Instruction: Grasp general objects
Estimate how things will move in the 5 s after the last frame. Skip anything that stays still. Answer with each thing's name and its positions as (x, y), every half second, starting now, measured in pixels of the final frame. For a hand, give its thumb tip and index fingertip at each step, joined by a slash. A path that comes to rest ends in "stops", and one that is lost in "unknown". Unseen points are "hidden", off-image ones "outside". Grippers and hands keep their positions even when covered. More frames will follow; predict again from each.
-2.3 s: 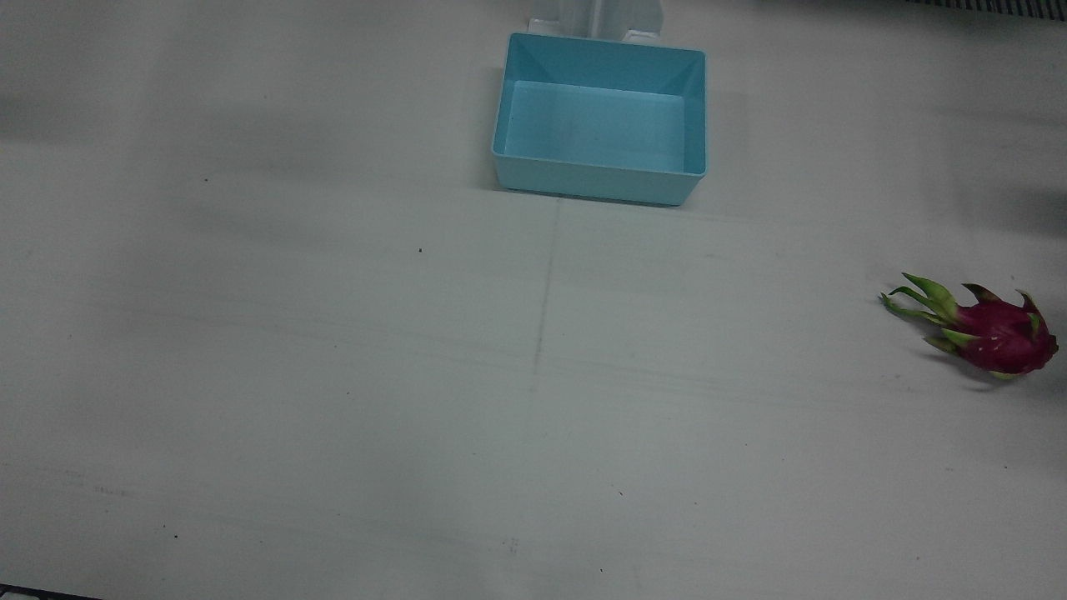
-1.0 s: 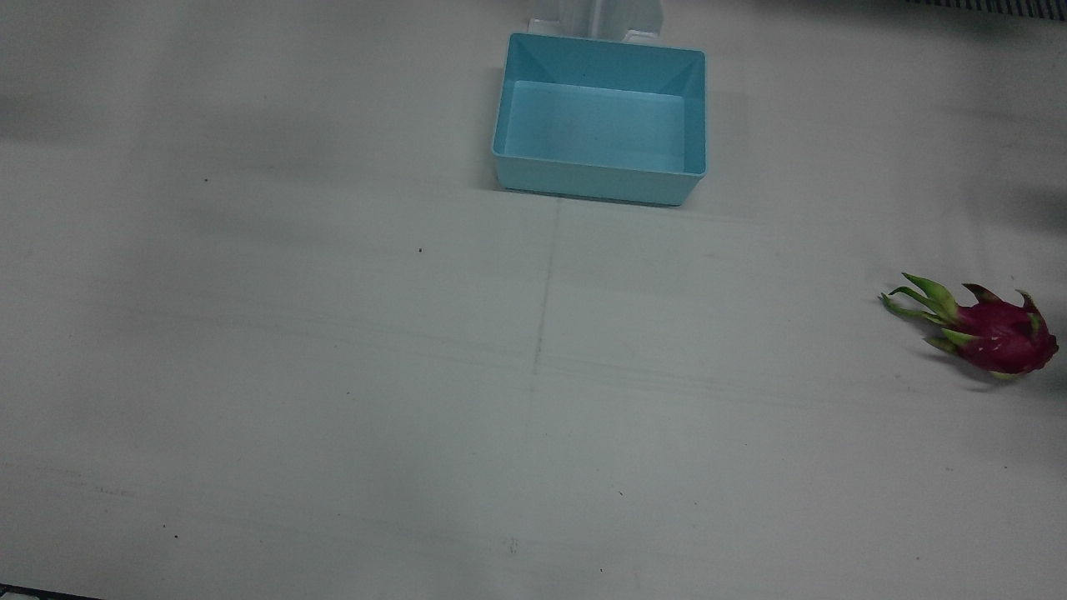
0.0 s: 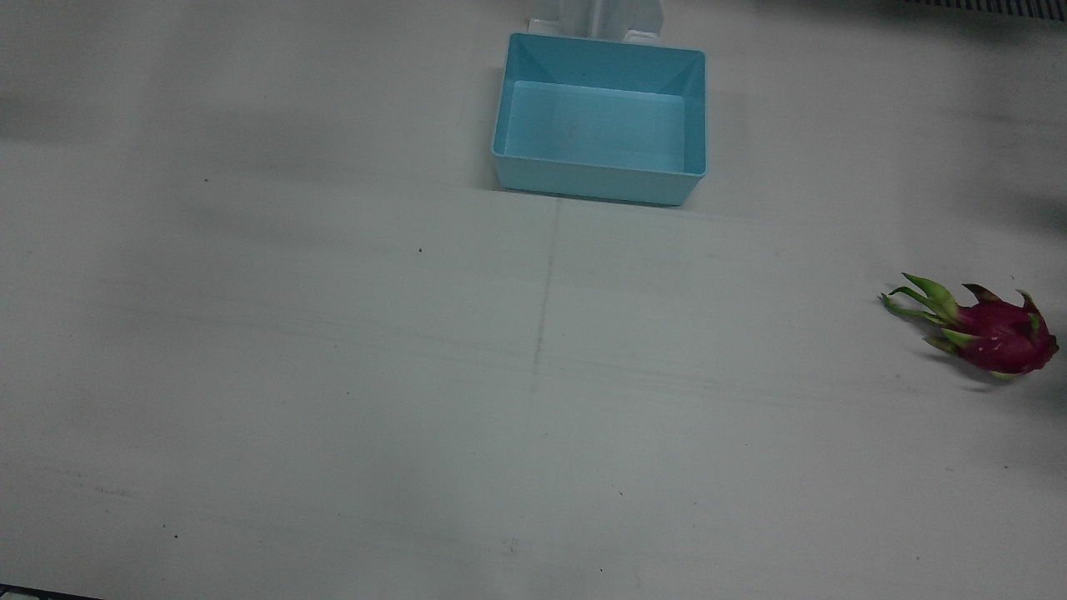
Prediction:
white five-fingered robot hand: outside outside (1059, 288)/(1028, 314) (1056, 288)/(1026, 315) (1025, 289)/(996, 318) (990, 290)/(962, 321) (971, 296)/(942, 328) (960, 304)/(930, 338) (961, 309)/(929, 343) (966, 312)/(934, 347) (969, 312)/(942, 354)

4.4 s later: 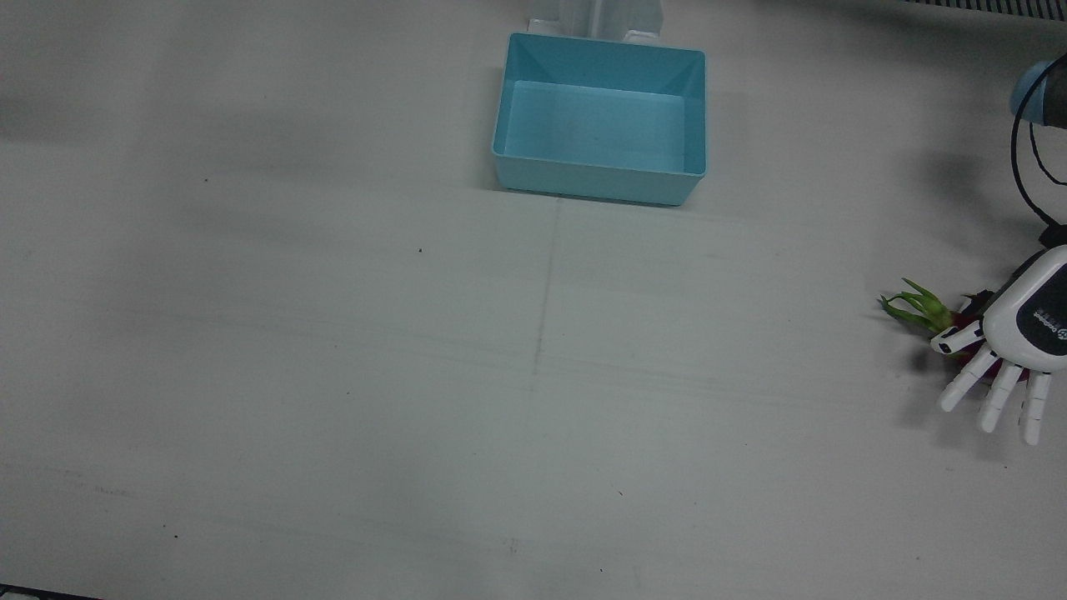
pink dragon fruit: (977, 337) (982, 338) (987, 339) (991, 340) (994, 341) (997, 338) (992, 304) (976, 237) (960, 169) hidden hidden
white five-fingered robot hand: (965, 312)/(932, 345) (968, 312)/(939, 352) (972, 312)/(947, 359) (975, 311)/(955, 363) (979, 308)/(962, 362) (977, 302)/(966, 358) (965, 267)/(959, 323) (954, 201)/(945, 255) (942, 136)/(930, 187) (857, 76)/(839, 113) (705, 22)/(679, 33)

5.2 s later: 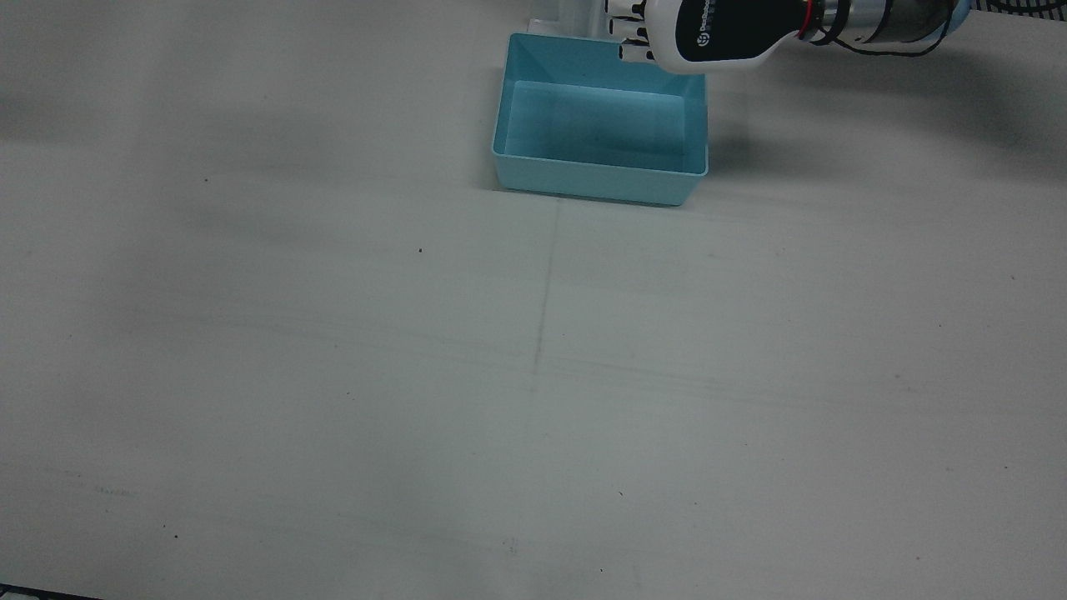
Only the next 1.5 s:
white five-fingered robot hand: (642, 0)/(614, 0) (612, 0)/(572, 0) (583, 0)/(533, 0) (578, 0)/(528, 0)

